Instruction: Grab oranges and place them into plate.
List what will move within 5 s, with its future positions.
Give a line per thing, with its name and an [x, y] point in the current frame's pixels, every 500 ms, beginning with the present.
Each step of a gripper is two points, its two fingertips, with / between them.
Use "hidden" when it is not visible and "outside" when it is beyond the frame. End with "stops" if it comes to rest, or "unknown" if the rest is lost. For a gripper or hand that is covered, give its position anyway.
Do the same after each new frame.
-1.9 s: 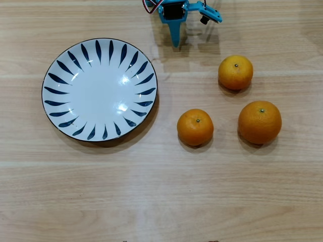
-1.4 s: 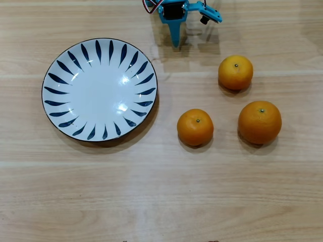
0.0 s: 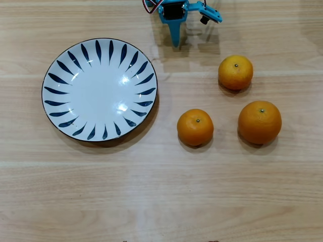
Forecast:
gripper: [177, 46]/[177, 46] [177, 44]/[177, 45] [190, 20]/[190, 20] [224, 28]/[224, 28] [229, 30]/[231, 43] [227, 28]/[223, 60] [244, 37]/[220, 60] [260, 60]/[235, 80] [254, 66]/[228, 83] [249, 70]/[223, 87] [248, 72]/[230, 83]

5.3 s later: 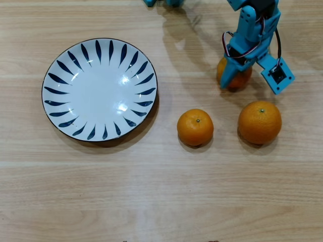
small yellowish orange: [234, 71] [196, 57] [111, 46] [110, 58] [117, 63] stops
gripper: [246, 71]/[228, 82] [213, 57]/[192, 68] [130, 52]/[105, 54] [125, 59]/[92, 60] [160, 66]/[131, 71] [203, 93]/[181, 99] [224, 120]/[197, 124] [219, 132]/[194, 135] [210, 124]/[184, 125] [210, 121]/[181, 122] [219, 127]/[188, 130]

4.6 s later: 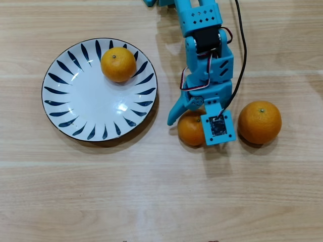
small orange: [195, 128] [196, 128] [199, 123] [135, 94] [101, 77] [84, 67] stops
gripper: [212, 122]/[182, 124] [217, 128]/[191, 130] [215, 129]/[194, 131] [155, 95]/[130, 96] [96, 67]/[74, 63] [97, 66]/[62, 61] [145, 66]/[134, 68] [279, 56]/[277, 59] [317, 77]/[291, 100] [289, 107]/[258, 126] [280, 129]/[248, 144]

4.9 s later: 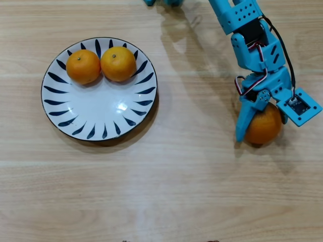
large orange: [260, 123] [249, 118] [239, 113] [202, 104] [148, 94] [94, 83] [97, 110] [82, 112] [73, 106] stops
gripper: [280, 127]/[248, 142] [280, 131]/[252, 143] [276, 124]/[249, 137] [222, 110]/[194, 123] [118, 85]/[85, 90] [117, 92]/[79, 97] [121, 95]/[83, 100] [146, 62]/[146, 62] [173, 56]/[173, 56] [175, 55]/[175, 55] [176, 54]/[176, 54]

